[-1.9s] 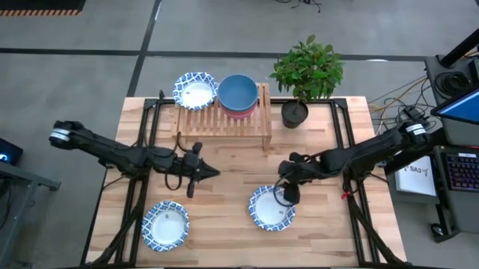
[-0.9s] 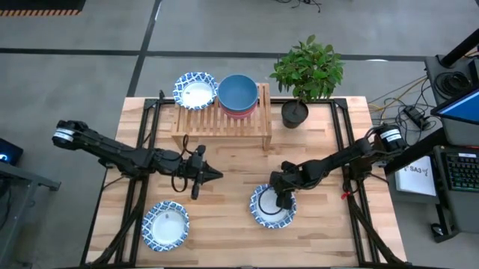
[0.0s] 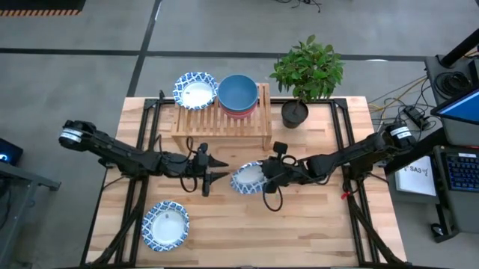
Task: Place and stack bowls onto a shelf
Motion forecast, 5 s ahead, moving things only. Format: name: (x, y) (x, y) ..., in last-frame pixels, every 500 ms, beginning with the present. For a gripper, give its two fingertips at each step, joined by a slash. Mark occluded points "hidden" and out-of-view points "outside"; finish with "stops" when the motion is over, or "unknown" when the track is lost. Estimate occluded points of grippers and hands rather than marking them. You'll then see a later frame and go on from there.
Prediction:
blue patterned paper bowl: (251, 177) (250, 171) (249, 169) (250, 171) (241, 160) (204, 115) (184, 84) (188, 80) (190, 84) (192, 86) (193, 88)
robot's left gripper: (229, 166)/(229, 172) (236, 162)/(239, 172) (240, 160)/(244, 168) (241, 163)/(241, 163) (230, 153)/(230, 153) (182, 107)/(182, 107) (165, 83)/(165, 83) (168, 74)/(168, 74) (170, 74)/(173, 74) (166, 72)/(173, 75) (169, 81)/(171, 82)
robot's right gripper: (257, 163)/(257, 162) (258, 154)/(258, 154) (258, 154)/(258, 154) (256, 156)/(258, 153) (260, 155)/(262, 147) (272, 150)/(275, 142) stops

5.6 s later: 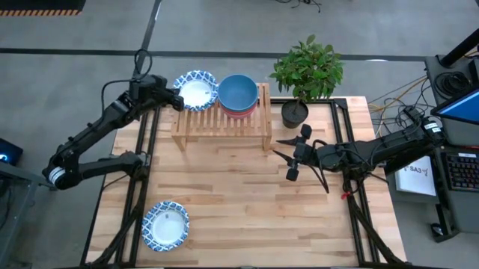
blue patterned paper bowl: (165, 226) (165, 226) (165, 226) (165, 226) (165, 226) (165, 226) (165, 226) (166, 223) (175, 219) (192, 200) (206, 165)
robot's left gripper: (179, 89)/(179, 89) (193, 106)/(193, 106) (197, 159)/(197, 159) (196, 192)/(196, 193) (191, 213)/(191, 213) (185, 226)/(186, 226) (183, 232)/(192, 238) (182, 230)/(187, 233) (186, 238)/(187, 238) (193, 221)/(193, 221) (201, 192)/(201, 192)

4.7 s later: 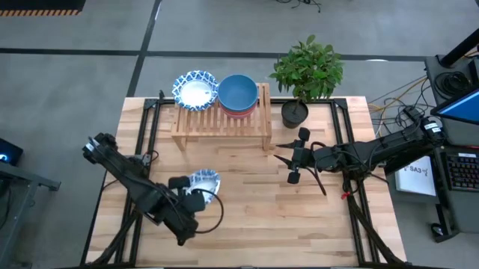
blue patterned paper bowl: (199, 190) (210, 148) (198, 107) (189, 77) (193, 81) (195, 88) stops
robot's left gripper: (196, 211)/(196, 211) (203, 173)/(203, 173) (191, 129)/(191, 129) (184, 95)/(184, 95) (191, 95)/(191, 95) (192, 95)/(193, 101) (195, 107)/(195, 114) (197, 125)/(197, 130) (193, 135)/(193, 140) (188, 134)/(188, 140) (186, 136)/(186, 141)
robot's right gripper: (274, 154)/(276, 147) (274, 155)/(276, 147) (274, 155)/(276, 147) (274, 155)/(276, 147) (274, 154)/(276, 146) (274, 154)/(276, 146) (274, 157)/(275, 149) (270, 143)/(270, 136) (272, 129)/(273, 122) (276, 125)/(277, 119) (287, 125)/(289, 120)

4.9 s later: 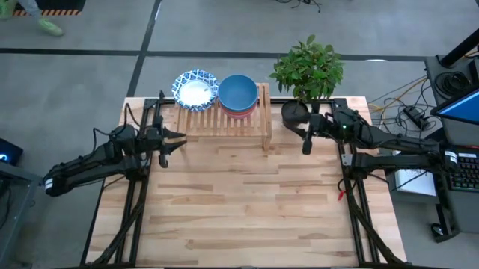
robot's left gripper: (186, 135)/(187, 140) (186, 142)/(186, 146) (187, 145)/(187, 147) (189, 150)/(189, 152) stops
robot's right gripper: (284, 124)/(285, 119) (301, 127)/(302, 122) (315, 133)/(315, 129) (307, 143)/(307, 140) (303, 143)/(303, 140) (304, 137)/(305, 135) stops

